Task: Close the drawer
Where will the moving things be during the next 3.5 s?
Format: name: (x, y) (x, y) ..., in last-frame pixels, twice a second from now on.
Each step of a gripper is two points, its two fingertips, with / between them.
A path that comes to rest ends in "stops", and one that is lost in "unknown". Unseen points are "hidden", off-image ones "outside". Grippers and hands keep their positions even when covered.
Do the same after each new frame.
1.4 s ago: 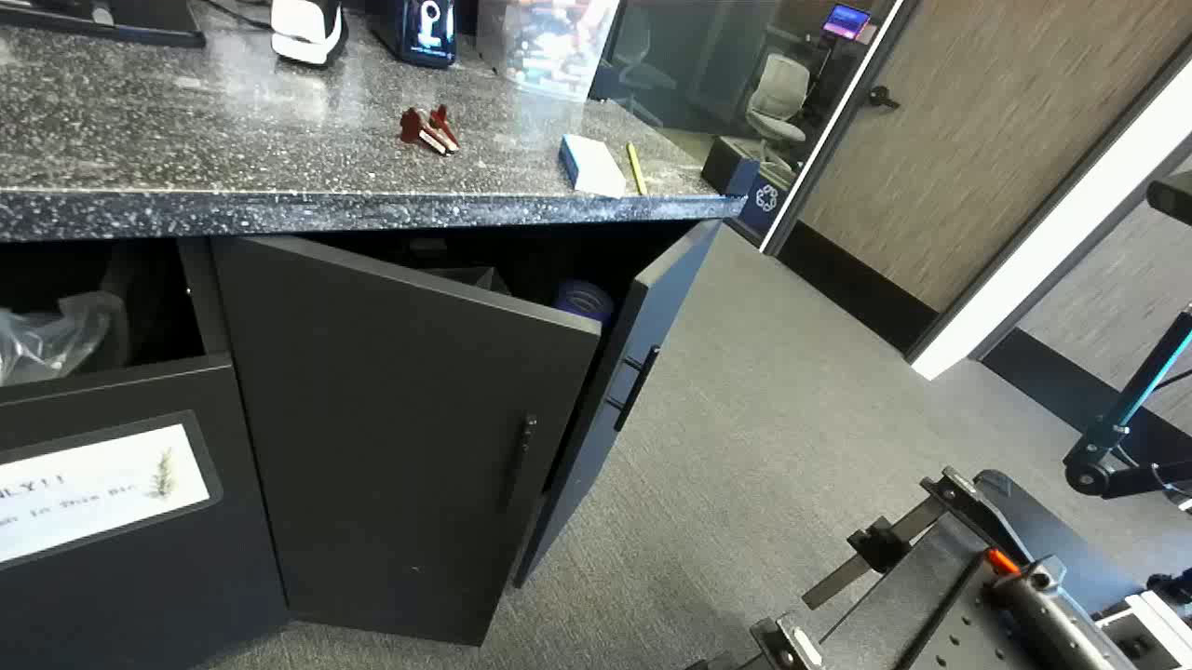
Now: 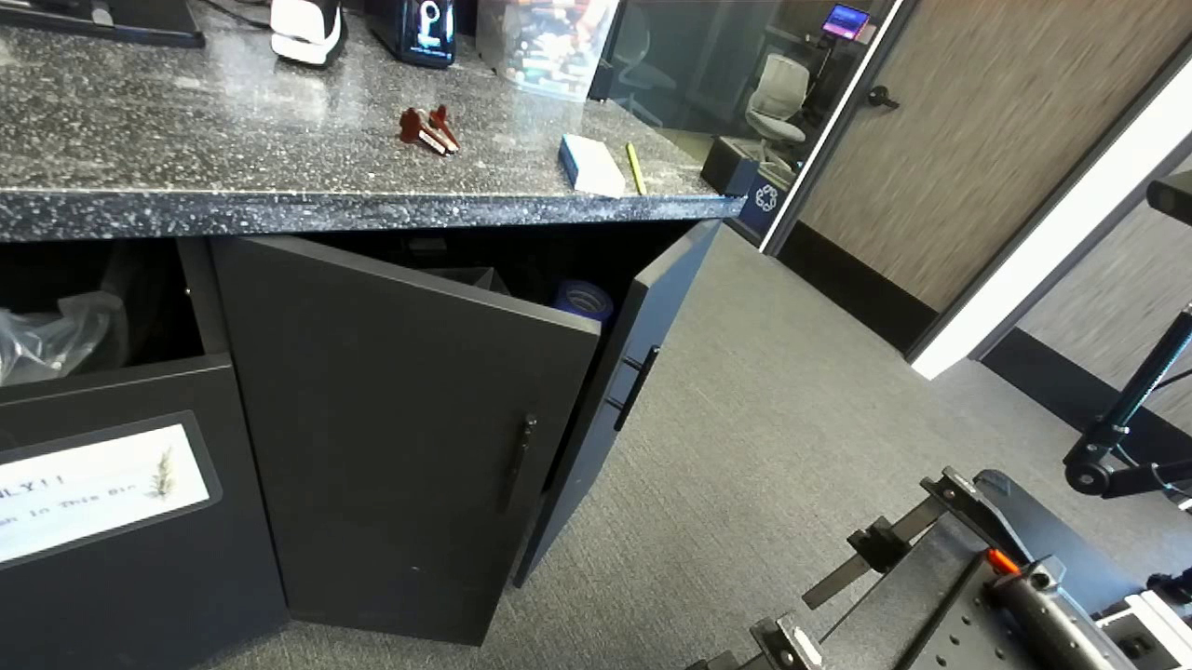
dark gray cabinet door: (618, 385) (618, 385) (618, 385) (617, 385) (616, 384) (612, 381) (600, 368) (589, 356)
robot gripper: outside (1086, 251)/(1147, 220) (922, 321)/(990, 293) (787, 359)/(858, 336) (728, 353)/(795, 336) (675, 347)/(741, 334) (654, 341)/(721, 331) (633, 335)/(702, 328)

